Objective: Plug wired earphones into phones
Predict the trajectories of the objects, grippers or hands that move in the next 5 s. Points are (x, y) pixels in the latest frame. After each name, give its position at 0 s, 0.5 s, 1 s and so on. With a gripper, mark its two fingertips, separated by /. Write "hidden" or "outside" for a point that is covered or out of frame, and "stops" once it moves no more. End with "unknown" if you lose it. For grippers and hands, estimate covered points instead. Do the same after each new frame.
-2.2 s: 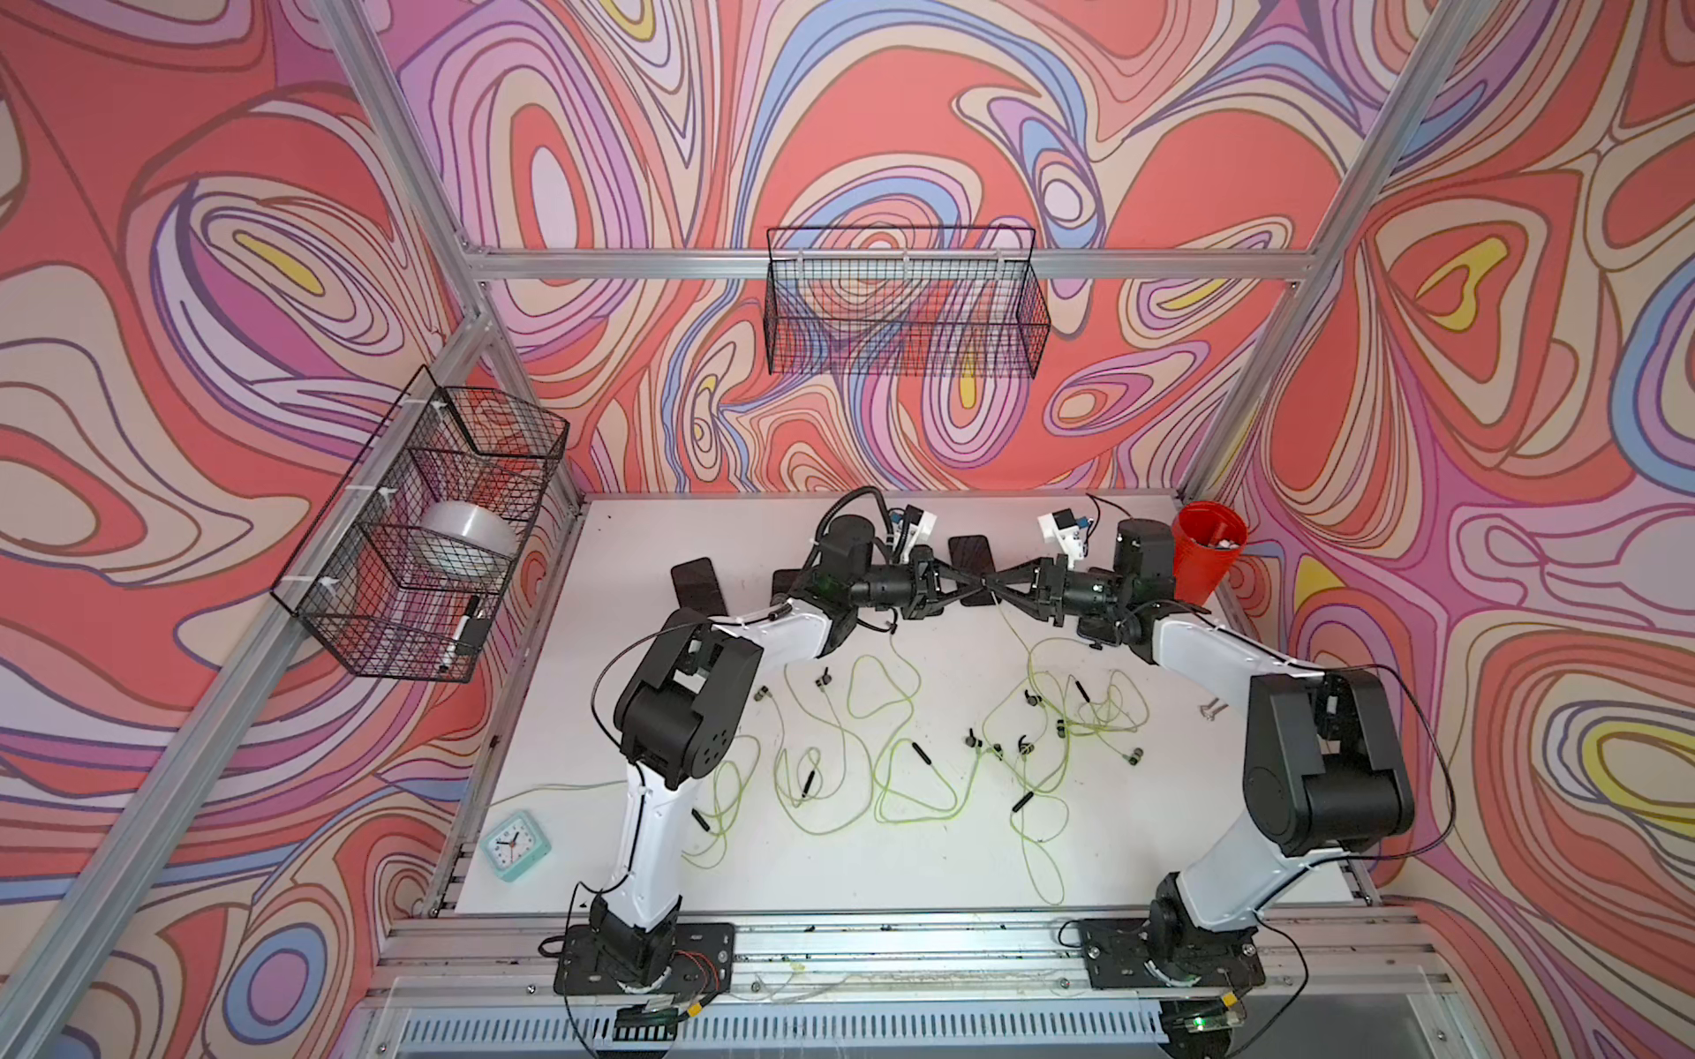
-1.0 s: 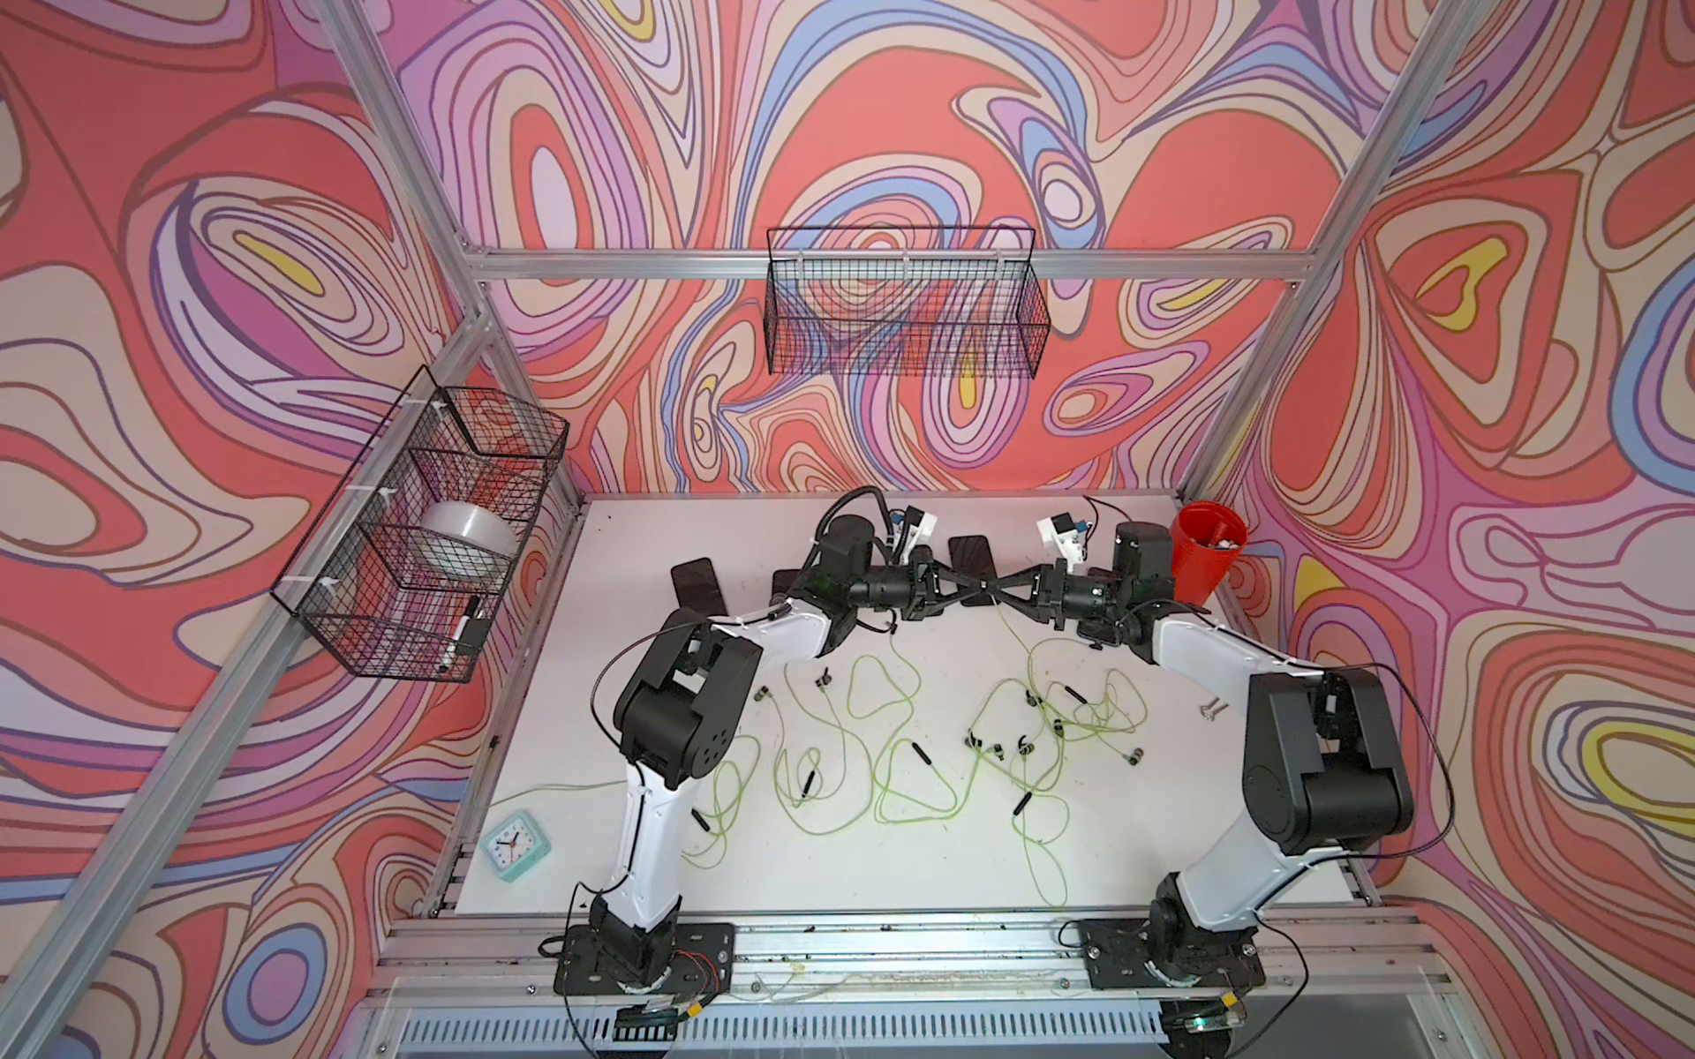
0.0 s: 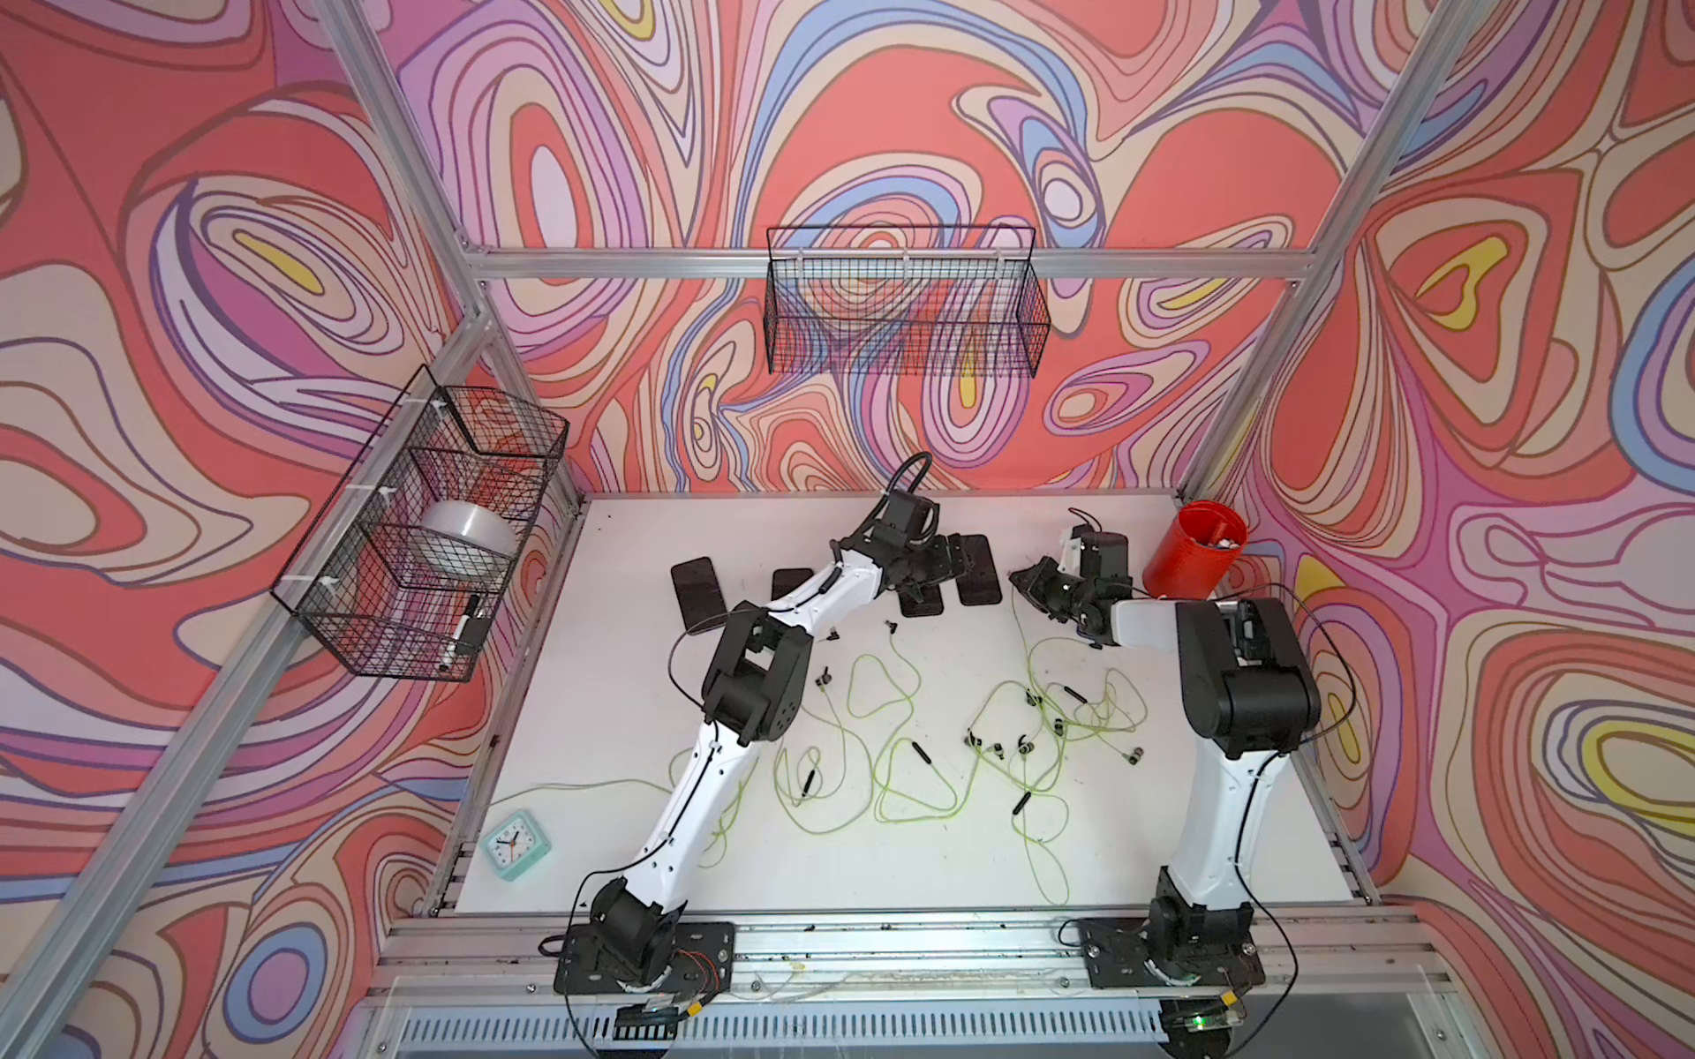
black smartphone: (975, 569) (975, 569) (975, 569) (972, 569) (969, 569) (969, 569) (967, 567) (966, 567) (965, 567) (952, 567) (932, 567)
robot's left gripper: (933, 576)/(975, 561) (949, 565)/(993, 556) (901, 566)/(955, 567) (898, 561)/(952, 563) (891, 576)/(945, 579) (886, 584)/(933, 584) (885, 585)/(932, 587) (893, 583)/(924, 583) (889, 584)/(933, 586) (893, 592)/(927, 595) (868, 602)/(923, 605)
robot's right gripper: (1014, 577)/(1015, 578) (1006, 576)/(1008, 578) (1003, 581)/(1005, 582) (992, 585)/(994, 587) (997, 606)/(999, 608) (1003, 597)/(1004, 598) (1002, 582)/(1004, 584) (994, 562)/(996, 564) (992, 563)/(993, 564) (988, 566)/(989, 567) (969, 568)/(971, 569)

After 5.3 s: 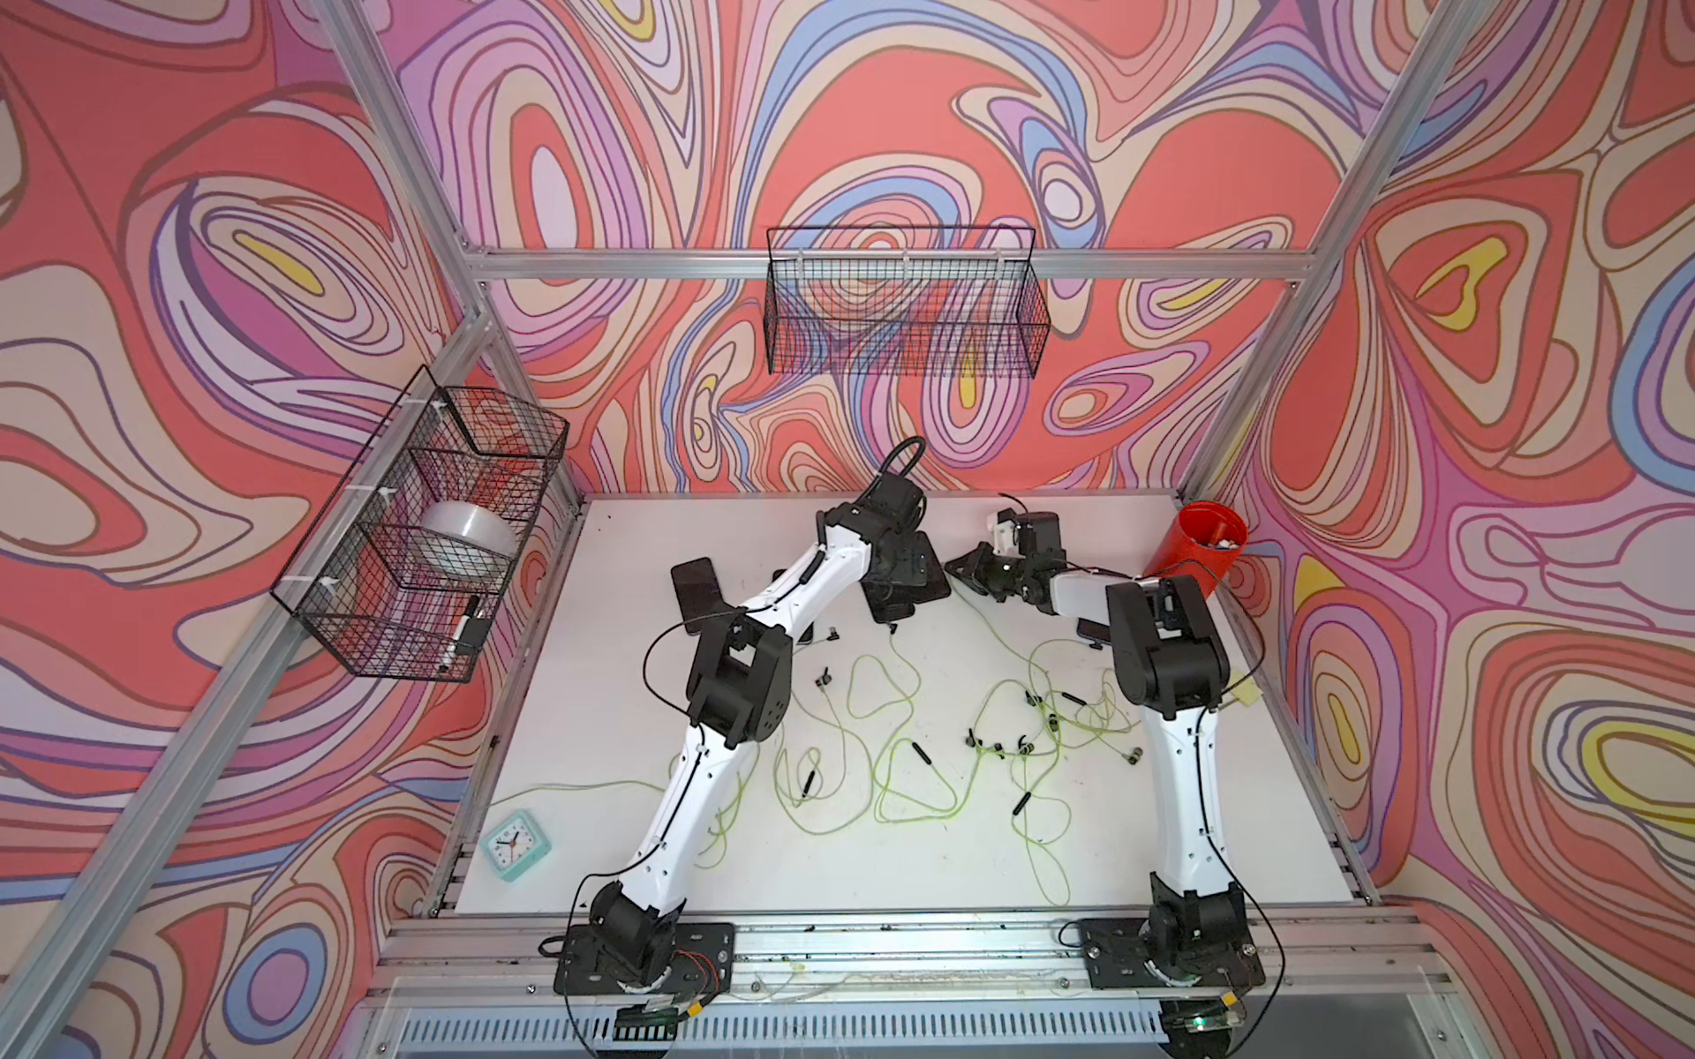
black smartphone: (922, 567) (891, 575) (877, 579) stops
black smartphone: (887, 585) (852, 594) (839, 598) stops
robot's left gripper: (858, 571)/(914, 571) (834, 578)/(888, 581) (803, 586)/(858, 594) (770, 593)/(825, 595) (761, 606)/(817, 606) (760, 618)/(812, 617) (766, 619)/(805, 618) (759, 632)/(798, 625) (772, 612)/(804, 584) (807, 623)/(818, 580) (816, 623)/(821, 579)
robot's right gripper: (945, 570)/(947, 571) (910, 586)/(911, 587) (908, 600)/(910, 602) (919, 618)/(922, 620) (924, 620)/(926, 621) (928, 621)/(930, 623) (932, 625)/(934, 626) (936, 639)/(938, 640) (903, 628)/(905, 628) (833, 629)/(836, 629) (851, 617)/(854, 616)

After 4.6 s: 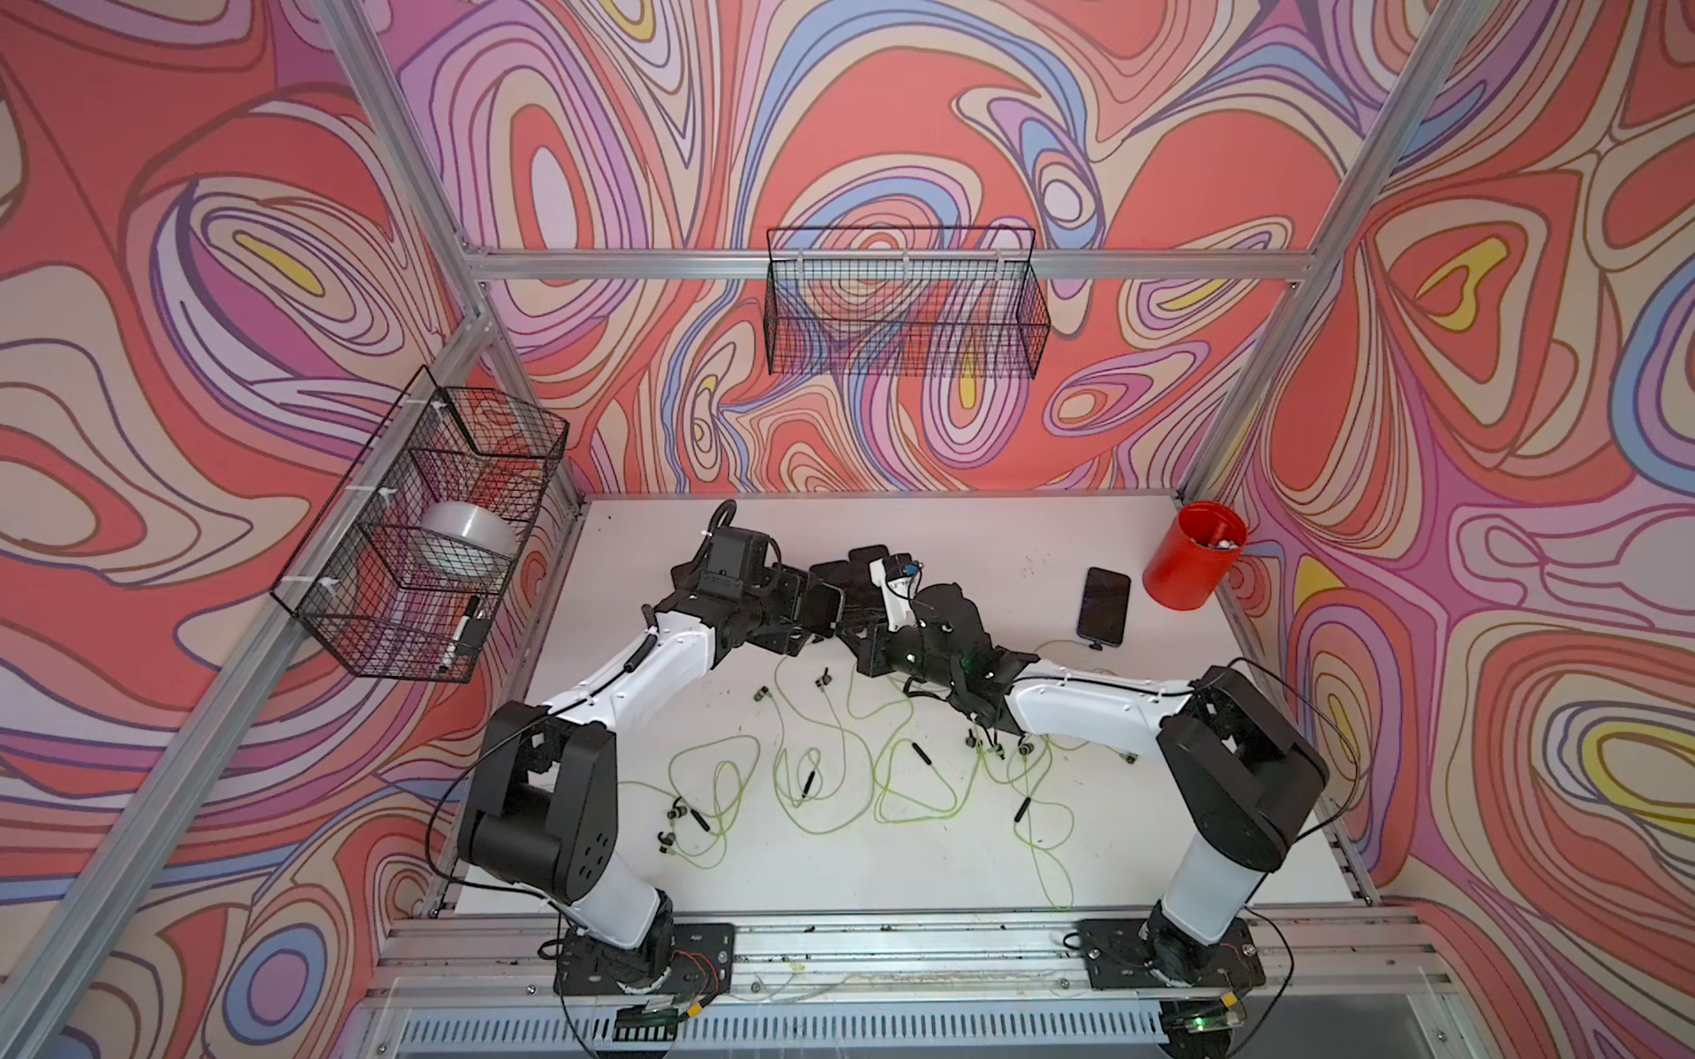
black smartphone: (805, 604) (807, 602) (808, 601) (808, 601) (808, 601) (808, 601) (807, 600) (804, 597) (814, 597) (846, 599) (912, 600)
robot's left gripper: (810, 628)/(819, 584) (817, 624)/(822, 579) (817, 627)/(822, 582) (818, 624)/(822, 580) (818, 623)/(822, 578) (819, 622)/(823, 577) (818, 620)/(822, 576) (813, 619)/(816, 575) (814, 621)/(818, 577) (828, 598)/(852, 561) (920, 583)/(962, 574)
robot's right gripper: (838, 628)/(840, 628) (851, 615)/(854, 615) (848, 613)/(851, 612) (849, 611)/(852, 611) (856, 612)/(859, 612) (853, 611)/(856, 611) (850, 610)/(853, 610) (843, 605)/(845, 605) (837, 605)/(849, 604) (905, 583)/(928, 587) (986, 576)/(1009, 584)

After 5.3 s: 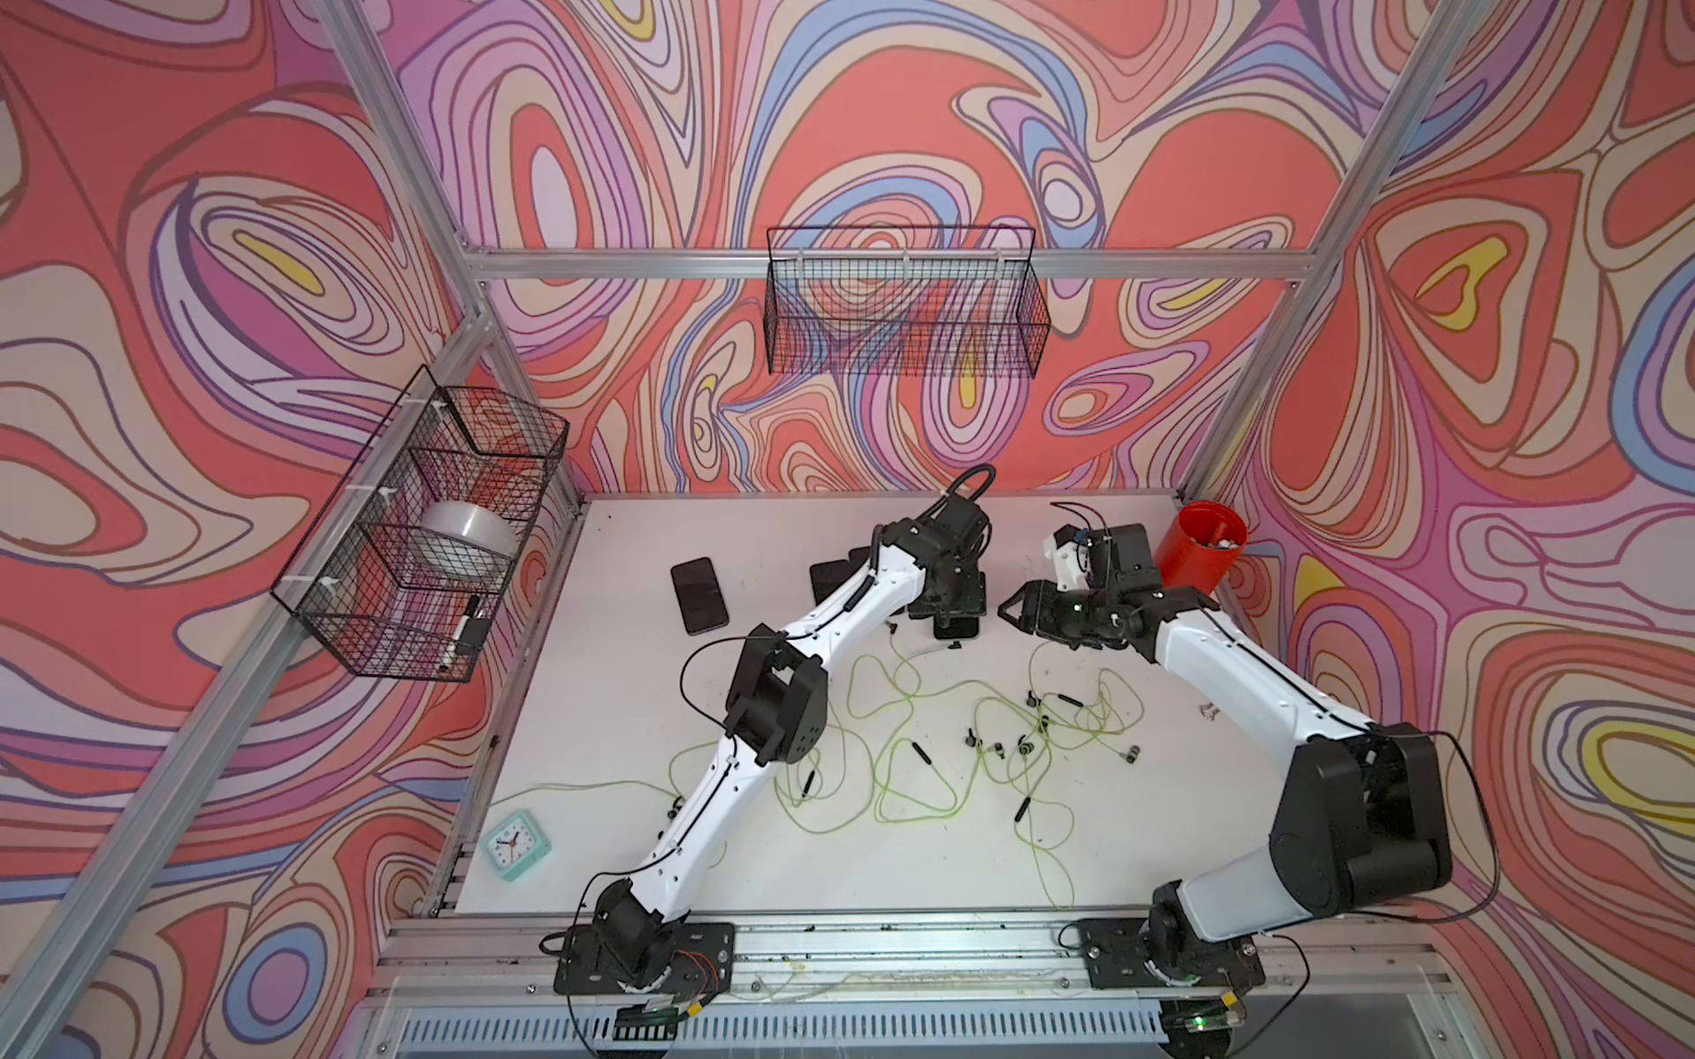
black smartphone: (956, 601) (957, 605) (958, 608) (959, 612) (972, 602) (986, 590) (997, 582) stops
robot's left gripper: (937, 611)/(978, 608) (939, 624)/(988, 622) (919, 601)/(975, 591) (809, 583)/(866, 561) (791, 591)/(844, 567) (793, 585)/(841, 564) (861, 614)/(896, 607) (884, 618)/(902, 617) (887, 624)/(895, 623) stops
robot's right gripper: (1000, 611)/(1024, 619) (1008, 627)/(1036, 635) (973, 624)/(1032, 634) (927, 630)/(984, 636) (935, 631)/(978, 634) (983, 605)/(1023, 605) (968, 604)/(1019, 611) (971, 637)/(1004, 646) (965, 629)/(992, 637) (964, 630)/(990, 639) (956, 631)/(978, 641)

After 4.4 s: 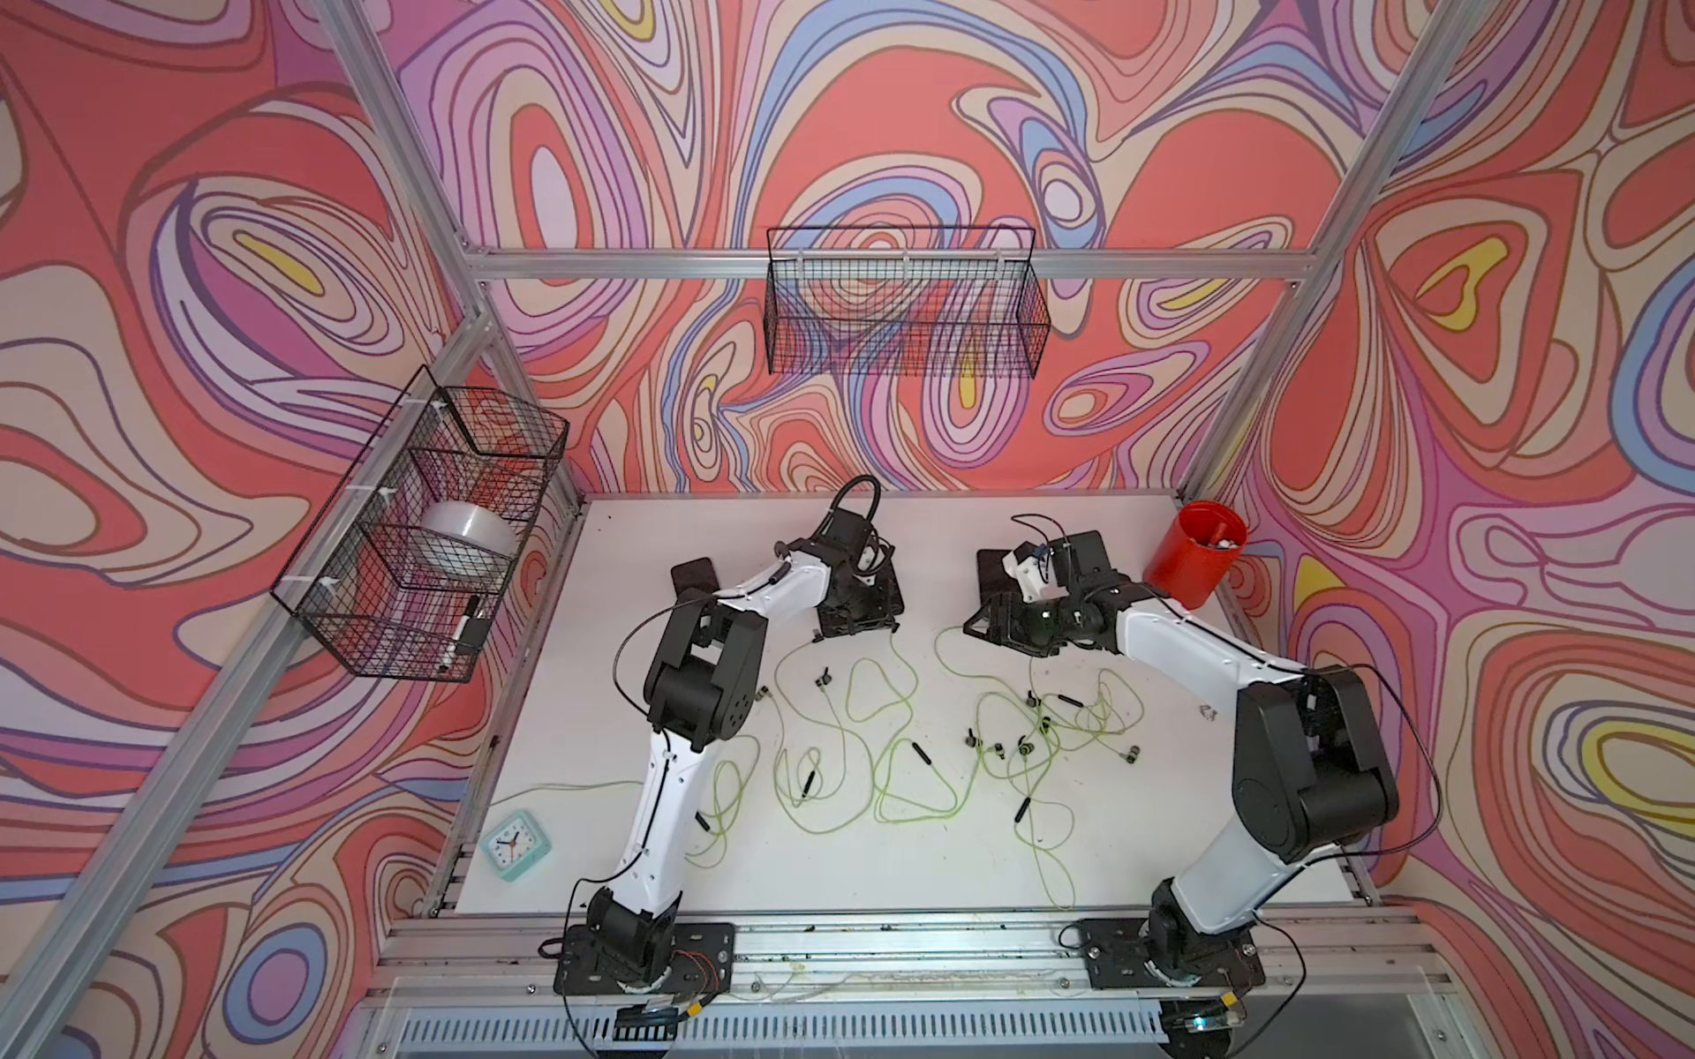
robot's left gripper: (891, 626)/(894, 625) (897, 624)/(897, 624) (895, 614)/(895, 614) (913, 578)/(913, 578) (927, 585)/(927, 585) stops
robot's right gripper: (965, 629)/(992, 638) (958, 631)/(981, 641) (955, 628)/(965, 638) (946, 606)/(949, 613) (938, 585)/(939, 594) stops

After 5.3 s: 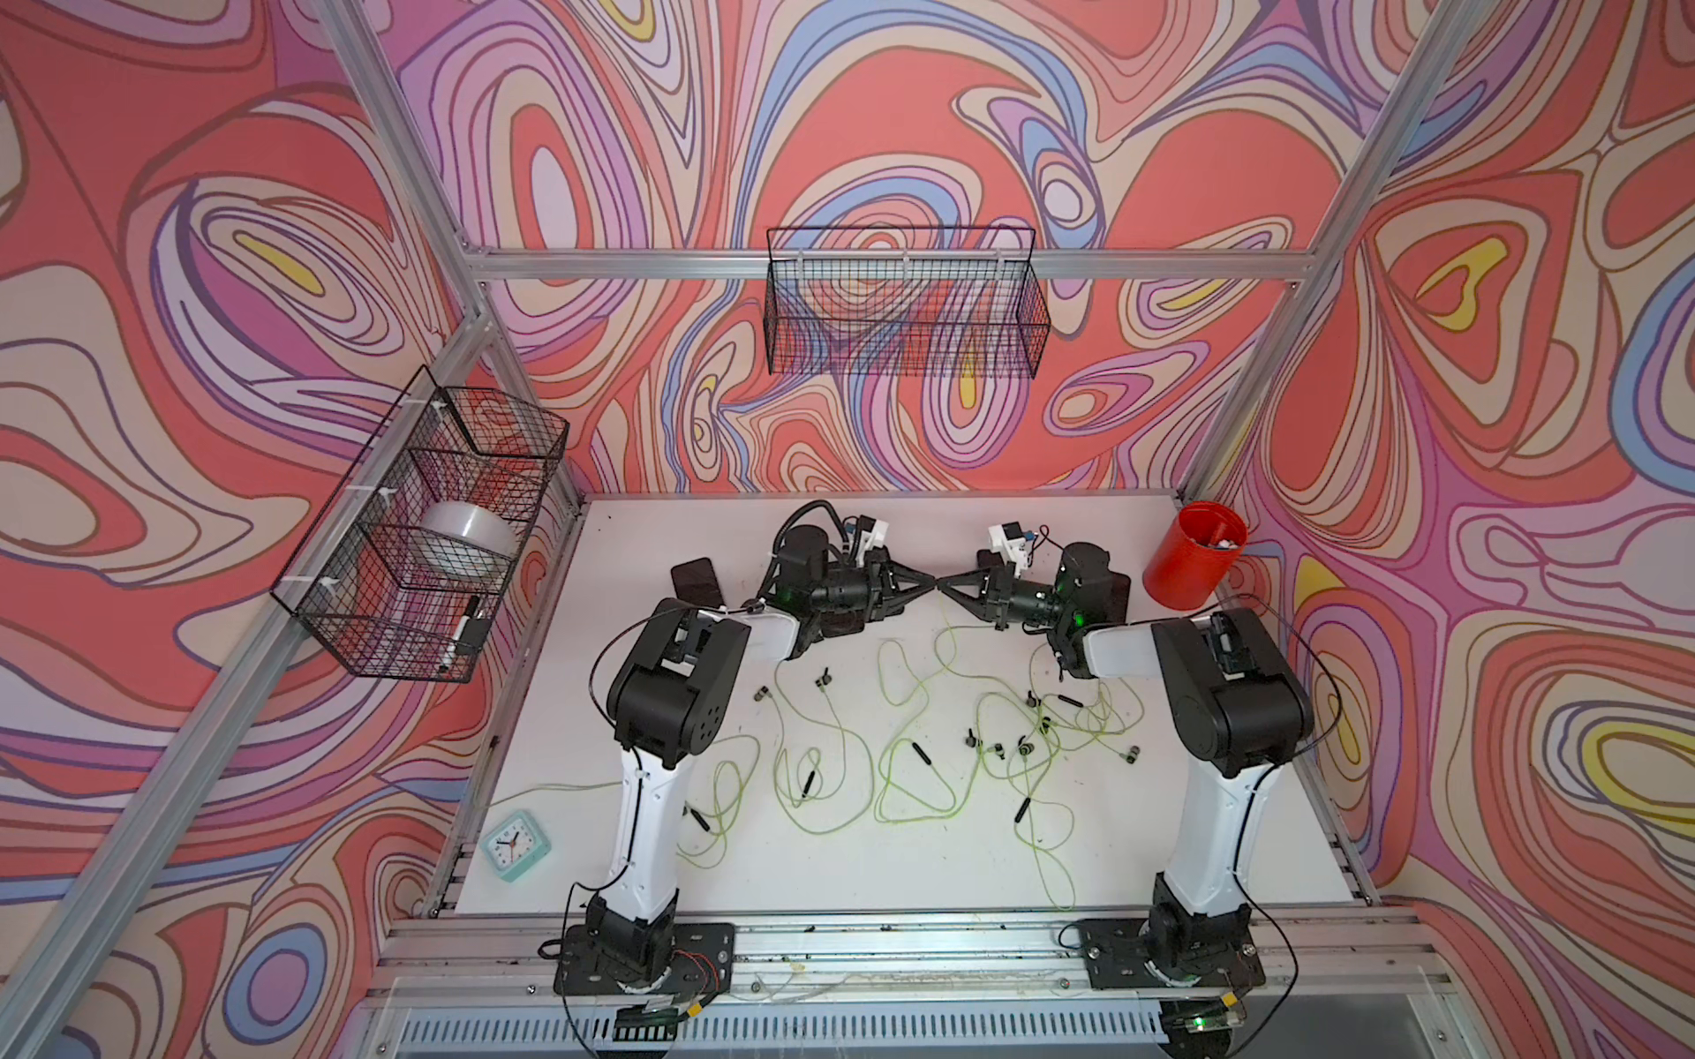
robot's left gripper: (935, 586)/(936, 584) (871, 547)/(906, 518) (850, 588)/(893, 578) (866, 608)/(910, 602) (870, 624)/(915, 617) (854, 600)/(903, 591) (863, 590)/(908, 588) (861, 598)/(902, 596) (855, 628)/(905, 630) stops
robot's right gripper: (938, 584)/(938, 585) (952, 589)/(953, 590) (967, 613)/(969, 614) (970, 622)/(971, 623) stops

